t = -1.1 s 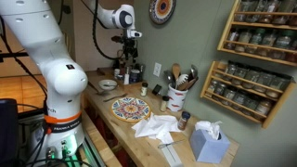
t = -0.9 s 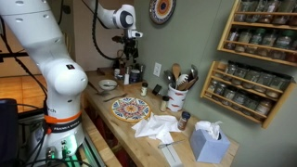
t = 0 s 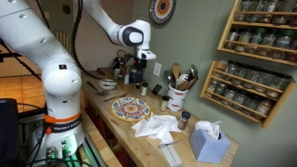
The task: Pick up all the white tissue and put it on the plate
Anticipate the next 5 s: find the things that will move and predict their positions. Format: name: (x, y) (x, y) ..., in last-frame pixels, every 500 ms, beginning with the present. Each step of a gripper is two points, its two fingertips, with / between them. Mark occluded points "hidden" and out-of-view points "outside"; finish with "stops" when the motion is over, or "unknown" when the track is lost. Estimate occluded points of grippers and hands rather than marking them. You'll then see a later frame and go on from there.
white tissue: (157, 128) (157, 128) (157, 128) (158, 128) (160, 128) (162, 128) (162, 127) (160, 123) (156, 111) (138, 96) (134, 97)
gripper: (139, 88)/(140, 83) (149, 104)/(155, 97) (146, 118)/(156, 112) (147, 125)/(157, 119) (154, 125)/(163, 119) (156, 126)/(164, 120) (158, 126)/(162, 122) (159, 121)/(160, 121) (155, 108)/(156, 108) (136, 94)/(137, 94) (133, 92)/(133, 92)

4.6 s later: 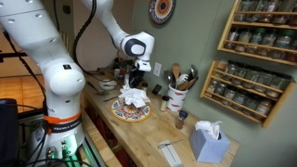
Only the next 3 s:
white tissue: (134, 96) (134, 97) (133, 106) (134, 108) (135, 108) stops
gripper: (133, 93)/(133, 93) (132, 93)/(133, 93) (131, 102)/(132, 102) (132, 109)/(133, 107) (135, 104)/(138, 98) (133, 94)/(136, 88) (133, 81)/(133, 75)

